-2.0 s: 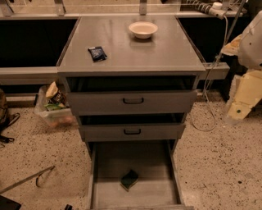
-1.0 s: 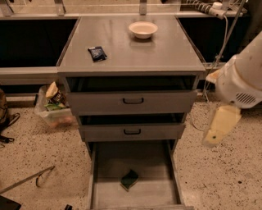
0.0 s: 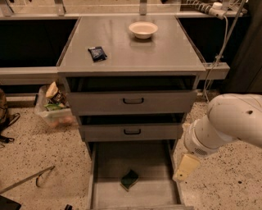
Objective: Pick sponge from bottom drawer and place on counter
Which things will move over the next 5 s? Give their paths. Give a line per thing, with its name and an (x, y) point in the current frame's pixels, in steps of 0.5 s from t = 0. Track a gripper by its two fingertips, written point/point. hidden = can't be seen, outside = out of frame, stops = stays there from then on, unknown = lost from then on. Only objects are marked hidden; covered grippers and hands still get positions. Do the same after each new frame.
robot gripper: (176, 180)/(183, 125) (164, 185)/(169, 132) (145, 191)/(150, 140) (134, 196)/(140, 148) (134, 199)/(142, 155) (135, 197)/(143, 154) (141, 195)/(149, 155) (144, 191)/(146, 155) (145, 187)/(145, 153) (145, 183)/(144, 150) (144, 180)/(140, 147)

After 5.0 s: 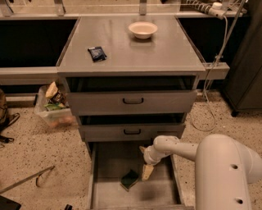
robot gripper: (144, 180)/(140, 147) (146, 180)/(136, 150) (149, 182)/(137, 154) (148, 185)/(136, 157) (146, 194)/(134, 165) (143, 197)/(131, 167) (138, 196)/(124, 169) (136, 196)/(121, 169) (133, 194)/(121, 171) (131, 191)/(121, 175) (129, 190)/(123, 178)

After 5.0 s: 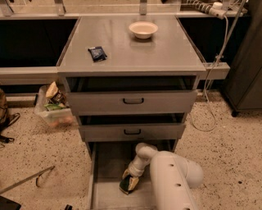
green and yellow sponge: (127, 184) (128, 175) (128, 166) (128, 161) (126, 164) (124, 154) (118, 134) (116, 118) (115, 102) (116, 81) (125, 50)
robot gripper: (129, 190)/(123, 178) (130, 182)/(124, 169) (131, 174)/(125, 159) (130, 169)/(125, 154) (129, 172)/(123, 156) (126, 163)/(119, 147) (122, 143)/(114, 125) (120, 128)/(111, 109) (119, 113)/(108, 94) (120, 92)/(109, 73) (129, 62)/(117, 41)

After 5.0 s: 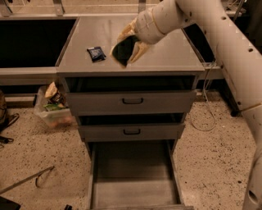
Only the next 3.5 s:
green and yellow sponge: (125, 50) (129, 42) (133, 34) (136, 32) (137, 41) (137, 47) stops
robot gripper: (129, 62)/(117, 41) (132, 54)/(123, 33) (134, 45)/(130, 24) (135, 42)/(134, 22) (135, 50)/(135, 31) (135, 55)/(137, 38) (136, 55)/(137, 37) (136, 59)/(141, 23)

